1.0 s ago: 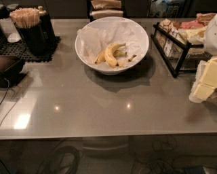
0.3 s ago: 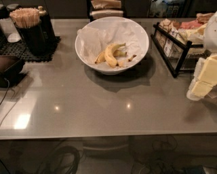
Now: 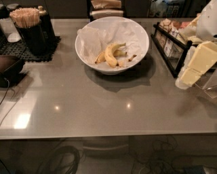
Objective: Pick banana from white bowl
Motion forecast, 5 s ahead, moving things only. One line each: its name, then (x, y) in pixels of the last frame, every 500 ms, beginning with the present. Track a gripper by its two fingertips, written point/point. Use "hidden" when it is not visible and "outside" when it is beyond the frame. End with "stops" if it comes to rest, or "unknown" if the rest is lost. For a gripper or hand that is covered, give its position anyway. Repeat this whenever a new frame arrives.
robot gripper with yellow fingers: (184, 84)/(180, 87) (167, 69)/(164, 73) (163, 69)/(160, 72) (141, 60)/(138, 63) (131, 56)/(129, 59) (124, 54)/(121, 57) (114, 50)/(112, 53) (106, 49)/(108, 50) (101, 47)/(112, 45) (96, 48)/(115, 42) (96, 52)/(117, 45)

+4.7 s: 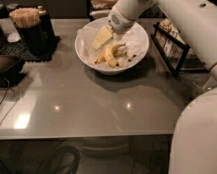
yellow banana: (112, 54) (112, 54) (112, 54) (112, 55) (112, 55) (113, 53) (118, 51) (123, 45) (130, 45) (141, 51) (157, 65)
robot gripper with yellow fingers: (95, 49)/(115, 41) (96, 53)/(118, 47) (98, 58)/(121, 52) (99, 61)/(121, 56) (99, 62)/(118, 58) (105, 61)/(115, 54) (111, 62)/(118, 52) (119, 56)/(126, 46) (128, 57)/(134, 46) (140, 66)/(146, 52) (156, 80)/(163, 65)

